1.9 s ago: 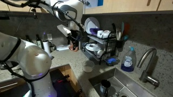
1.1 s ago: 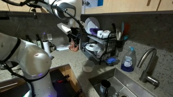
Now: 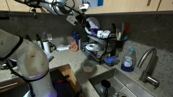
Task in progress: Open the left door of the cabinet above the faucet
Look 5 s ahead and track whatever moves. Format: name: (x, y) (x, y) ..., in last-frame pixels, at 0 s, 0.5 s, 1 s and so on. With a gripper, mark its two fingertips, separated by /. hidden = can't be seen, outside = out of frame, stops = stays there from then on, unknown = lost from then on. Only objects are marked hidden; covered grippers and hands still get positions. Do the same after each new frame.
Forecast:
gripper: (90, 30)/(85, 27) (97, 23)/(92, 21) (103, 17)/(99, 15) (109, 13)/(105, 11) (114, 8)/(109, 7) (115, 8)/(110, 7) (120, 5)/(114, 4) outside outside outside outside

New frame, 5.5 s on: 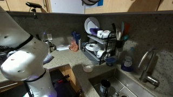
light wooden cabinet door: (131, 6) (131, 6) (130, 6) (130, 6) (129, 6) (127, 6) (125, 6) (123, 6) (120, 5) (117, 5) (115, 5)

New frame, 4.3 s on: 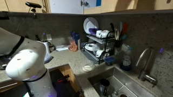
light wooden cabinet door: (119, 5) (116, 5) (114, 5) (114, 5) (113, 5) (112, 5) (110, 5) (109, 5) (107, 5) (104, 5) (98, 5)

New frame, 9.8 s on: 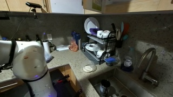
light wooden cabinet door: (94, 5) (92, 5) (90, 5) (87, 5) (84, 5) (83, 6) (82, 6) (81, 6) stops

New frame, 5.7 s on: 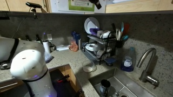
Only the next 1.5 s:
gripper: (100, 8)/(100, 8) (99, 19)/(99, 19) (98, 25)/(96, 25) (99, 25)/(95, 24)

